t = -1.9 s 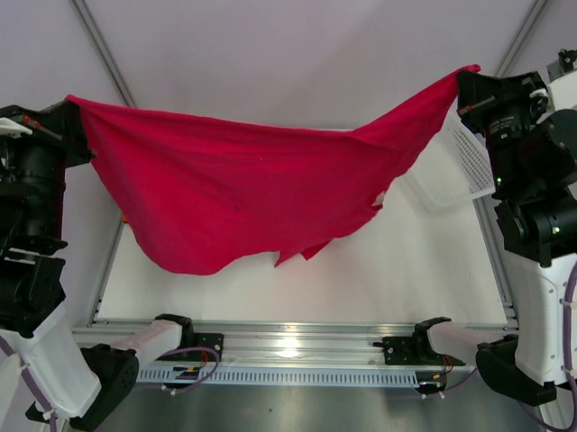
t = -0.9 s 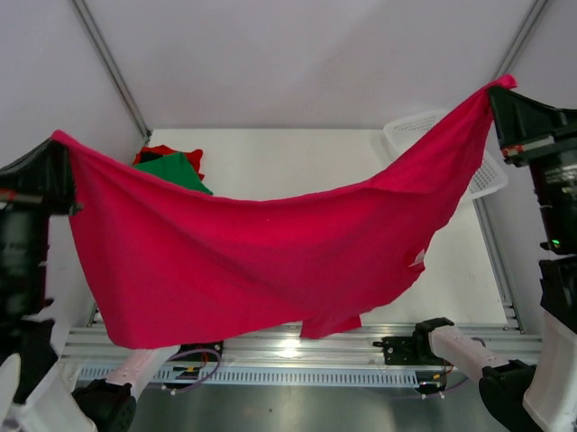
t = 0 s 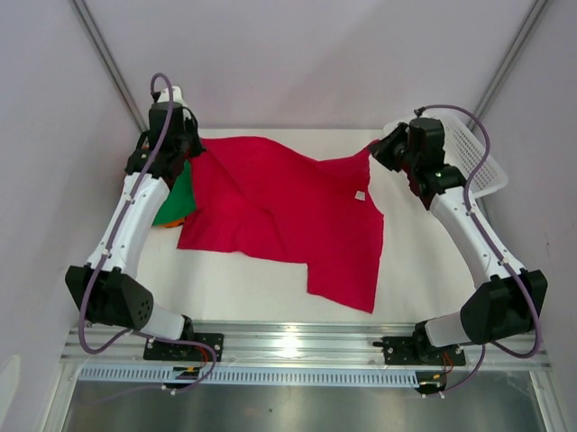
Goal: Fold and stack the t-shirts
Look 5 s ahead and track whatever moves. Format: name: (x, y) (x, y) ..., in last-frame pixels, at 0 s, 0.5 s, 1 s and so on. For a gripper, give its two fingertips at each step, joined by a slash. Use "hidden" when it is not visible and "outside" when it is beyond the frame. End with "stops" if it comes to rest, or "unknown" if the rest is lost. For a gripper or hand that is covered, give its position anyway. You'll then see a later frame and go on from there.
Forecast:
crimson t-shirt: (291, 212) (292, 223) (295, 228) (295, 229) (296, 229) (296, 229) (296, 230) (299, 234) stops
robot's left gripper: (196, 141)/(196, 141) (200, 147)/(201, 147) (215, 146)/(215, 146) (237, 179)/(237, 178) (226, 176)/(243, 173) (231, 182)/(249, 179) (229, 182)/(248, 178) (225, 177)/(244, 173) (217, 165)/(238, 162) stops
robot's right gripper: (370, 148)/(370, 148) (364, 156)/(364, 156) (362, 165)/(362, 165) (349, 179)/(357, 184) (356, 183)/(366, 188) (352, 259)/(361, 264) (346, 265)/(355, 270) (350, 269)/(358, 275) (373, 283)/(381, 291) (364, 262)/(373, 268) (346, 254)/(356, 255)

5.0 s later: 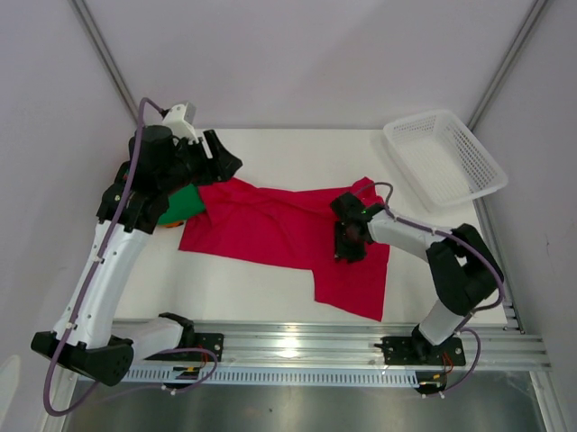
crimson t-shirt: (300, 236) (297, 238) (300, 253) (305, 260) (310, 266) stops
robot's left gripper: (218, 163)/(240, 161) (208, 159)/(231, 156) (201, 149)/(225, 146) (204, 149)/(227, 146) (208, 169)/(231, 166) (221, 194)/(242, 189) (221, 195)/(242, 190) (220, 199)/(241, 195) (220, 203)/(240, 200) stops
robot's right gripper: (337, 261)/(347, 261) (325, 276)/(334, 275) (334, 308)/(344, 308) (353, 319)/(363, 320) (334, 271)/(345, 271) (346, 253)/(354, 259) (371, 259)/(374, 269) (392, 269)/(395, 278) (384, 253)/(385, 263) (374, 257)/(376, 266) (380, 265)/(381, 274)

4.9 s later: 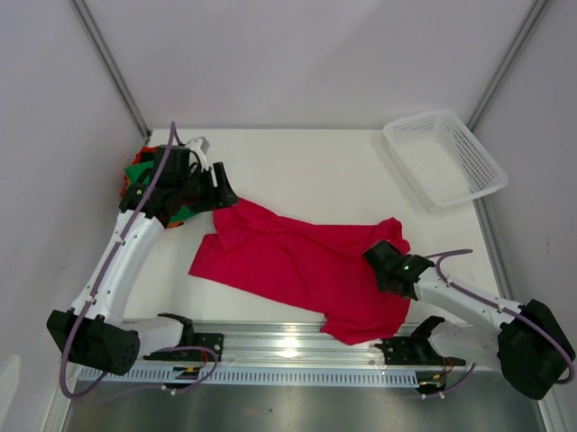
crimson t-shirt: (312, 268) (312, 268) (312, 268) (313, 267) (315, 261) (317, 256) (319, 252) stops
robot's left gripper: (216, 203)/(237, 200) (216, 205)/(237, 202) (216, 208)/(237, 205) (221, 217)/(241, 213) (220, 218)/(240, 214) (220, 226)/(240, 222) (221, 229)/(240, 224) (220, 235)/(239, 229) (222, 239)/(241, 234) (226, 232)/(244, 226) (218, 203)/(237, 198)
robot's right gripper: (379, 266)/(381, 275) (379, 261)/(380, 269) (380, 257)/(380, 257) (374, 216)/(374, 216) (379, 191)/(379, 191) (366, 158)/(366, 158) (349, 159)/(349, 159) (346, 157)/(350, 159) (358, 164)/(362, 167) (353, 212)/(358, 215) (355, 224)/(360, 227)

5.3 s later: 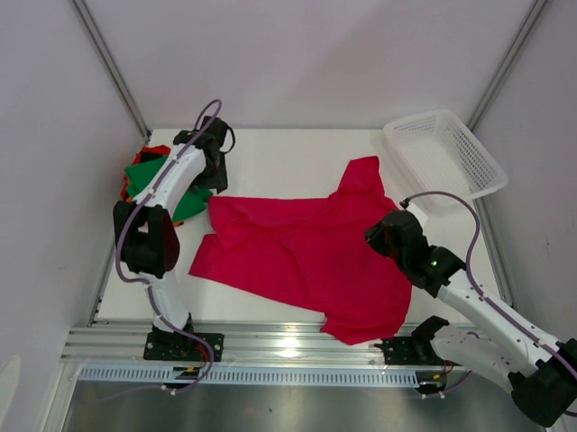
robot's left gripper: (196, 194)/(216, 192) (226, 227)/(243, 223) (211, 223)/(227, 213) (206, 232)/(220, 221) (216, 213)/(229, 203) (195, 207)/(209, 196) (204, 216)/(217, 206) (215, 212)/(216, 211) (216, 203)/(216, 203) (207, 165)/(207, 165) (204, 164)/(209, 161)
robot's right gripper: (366, 231)/(371, 234) (367, 233)/(371, 236) (368, 236)/(373, 239) (369, 237)/(373, 240) (377, 242)/(381, 245) (378, 246)/(383, 249) (379, 245)/(383, 249) (376, 243)/(380, 247) (375, 244)/(379, 248) stops

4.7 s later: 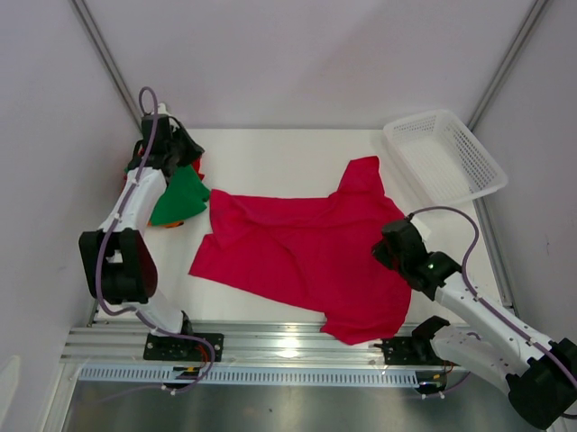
crimson t-shirt: (317, 250) (317, 250) (317, 250) (317, 250) (317, 250) (317, 250) (317, 250) (313, 248) (305, 243) stops
robot's left gripper: (202, 150)/(202, 150) (212, 186)/(220, 180) (203, 174)/(214, 169) (202, 197)/(213, 194) (217, 199)/(228, 196) (217, 197)/(228, 193) (213, 202)/(224, 200) (220, 200)/(220, 200) (210, 183)/(210, 183) (202, 157)/(204, 157) (201, 167)/(216, 163)

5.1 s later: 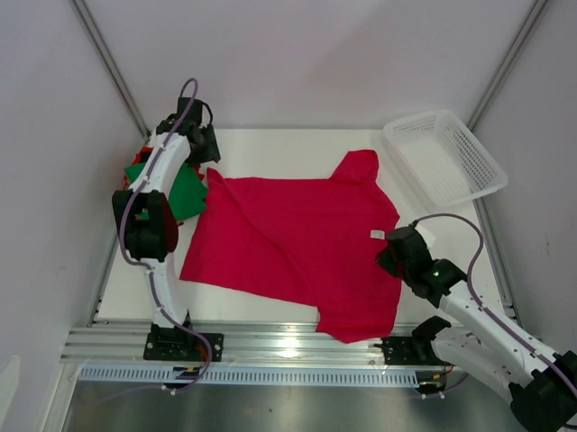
crimson t-shirt: (302, 242) (302, 242) (302, 242) (303, 242) (311, 245) stops
robot's left gripper: (201, 165)/(217, 161) (215, 140)/(234, 135) (204, 134)/(233, 128) (200, 137)/(228, 134) (207, 153)/(235, 147) (210, 201)/(238, 192) (218, 242)/(245, 231) (219, 267)/(245, 256) (224, 261)/(248, 249) (221, 270)/(246, 256) (223, 271)/(248, 258)
robot's right gripper: (378, 255)/(383, 258) (361, 254)/(366, 257) (349, 240)/(354, 243) (347, 239)/(351, 241) (365, 244)/(369, 248) (369, 244)/(373, 247) (361, 219)/(366, 222) (359, 209)/(364, 212) (361, 196)/(366, 199) (372, 190)/(377, 194) (375, 186)/(381, 190)

